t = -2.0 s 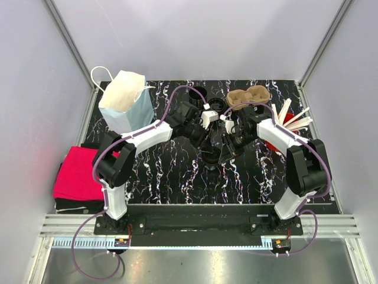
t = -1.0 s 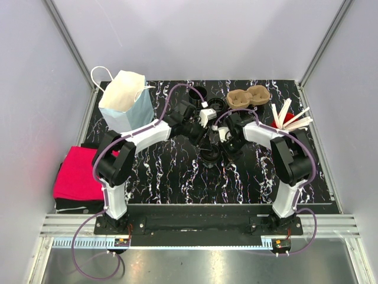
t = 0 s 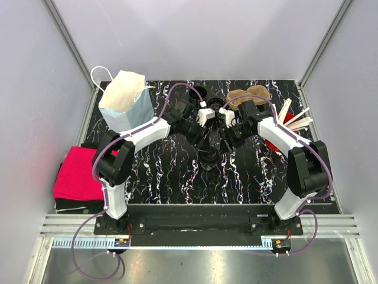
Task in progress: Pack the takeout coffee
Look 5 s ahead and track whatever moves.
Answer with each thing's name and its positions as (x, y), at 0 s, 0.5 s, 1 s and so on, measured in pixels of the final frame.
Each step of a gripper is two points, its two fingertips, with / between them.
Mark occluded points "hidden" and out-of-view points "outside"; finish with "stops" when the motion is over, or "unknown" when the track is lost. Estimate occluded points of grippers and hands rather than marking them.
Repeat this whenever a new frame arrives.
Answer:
robot's left gripper: (203, 144)/(210, 151) (202, 143)/(210, 150) (202, 141)/(210, 149) (198, 138)/(206, 146) (189, 151)/(196, 158) (193, 155)/(200, 161) (195, 157)/(203, 162) (197, 160)/(202, 162) (197, 161)/(201, 162) (199, 164)/(201, 164) (199, 166)/(202, 164)
robot's right gripper: (219, 154)/(225, 150) (218, 152)/(224, 148) (214, 149)/(220, 147) (213, 150)/(220, 147) (210, 152)/(217, 149) (210, 154)/(217, 151) (210, 154)/(215, 152) stops

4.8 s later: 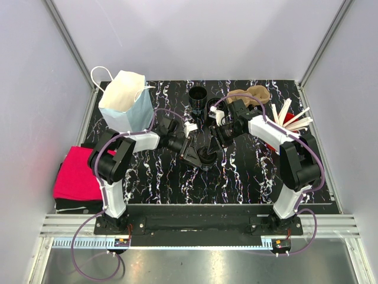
robot's left gripper: (199, 166)/(201, 165) (198, 164)/(200, 162) (198, 163)/(200, 160) (198, 163)/(199, 162) (199, 164)/(199, 163) (198, 163)/(200, 161) (197, 157)/(200, 156) (198, 149)/(203, 148) (198, 156)/(203, 155) stops

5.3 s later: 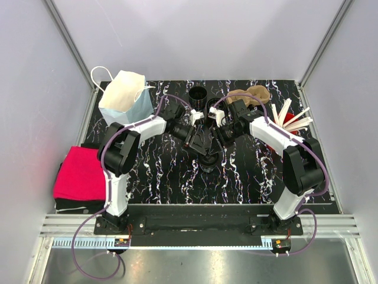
black lidded coffee cup: (208, 161) (208, 161) (209, 162) (210, 163) (212, 167) (213, 168) (213, 168) (212, 168) (210, 167) (207, 166) (205, 165)
robot's left gripper: (201, 155)/(206, 154) (205, 152)/(210, 152) (205, 155)/(209, 155) (206, 156)/(209, 156) (208, 158)/(211, 158) (208, 159)/(211, 159) (209, 159)/(212, 159) (210, 158)/(213, 159) (209, 156)/(213, 157) (207, 154)/(211, 156) (199, 149)/(204, 151)
robot's right gripper: (210, 153)/(214, 151) (210, 153)/(214, 151) (210, 153)/(214, 151) (211, 154)/(215, 152) (213, 150)/(219, 146) (214, 149)/(220, 145) (220, 162)/(225, 158) (221, 168)/(225, 165) (220, 168)/(223, 166) (217, 165)/(220, 163) (216, 163)/(219, 161)

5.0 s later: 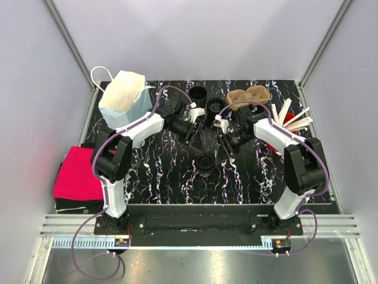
robot's left gripper: (199, 149)/(204, 151) (198, 153)/(203, 155) (200, 159)/(205, 162) (201, 159)/(205, 162) (201, 160)/(205, 162) (200, 161)/(204, 163) (199, 161)/(203, 163) (198, 159)/(204, 163) (199, 156)/(204, 160) stops
robot's right gripper: (216, 163)/(219, 161) (215, 161)/(218, 160) (215, 161)/(218, 160) (214, 160)/(217, 159) (214, 160)/(215, 160) (213, 162)/(214, 162) (212, 164)/(213, 163) (212, 162)/(215, 160) (212, 162)/(216, 159) (209, 161)/(214, 157) (207, 161)/(212, 158)

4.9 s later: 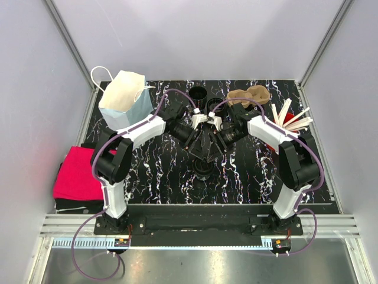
robot's left gripper: (198, 155)/(204, 158) (193, 147)/(198, 150) (186, 160)/(191, 163) (188, 163)/(193, 166) (190, 165)/(194, 167) (192, 168)/(194, 168) (191, 166)/(194, 168) (192, 157)/(196, 159) (193, 162)/(196, 163) (195, 165)/(196, 166) (194, 167)/(197, 168)
robot's right gripper: (208, 161)/(213, 158) (206, 162)/(209, 160) (206, 162)/(209, 161) (206, 162)/(208, 161) (206, 163)/(208, 162) (207, 163)/(208, 163) (207, 164)/(209, 163) (207, 164)/(208, 163) (207, 164)/(208, 163) (208, 165)/(209, 165) (208, 167)/(210, 166)

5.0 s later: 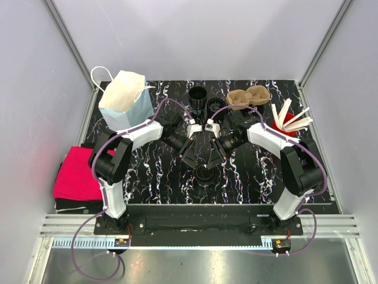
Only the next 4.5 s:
robot's left gripper: (194, 167)/(197, 168) (195, 164)/(198, 166) (196, 168)/(198, 168) (193, 163)/(198, 165) (195, 152)/(200, 156) (195, 151)/(200, 155) (195, 151)/(200, 157) (192, 156)/(196, 162) (174, 125)/(180, 136) (151, 113)/(160, 125)
robot's right gripper: (208, 167)/(210, 166) (209, 168)/(210, 167) (208, 168)/(210, 167) (209, 168)/(210, 167) (209, 166)/(211, 164) (213, 160)/(219, 156) (215, 157)/(220, 152) (215, 162)/(217, 152) (210, 174)/(210, 163) (209, 176)/(207, 168)

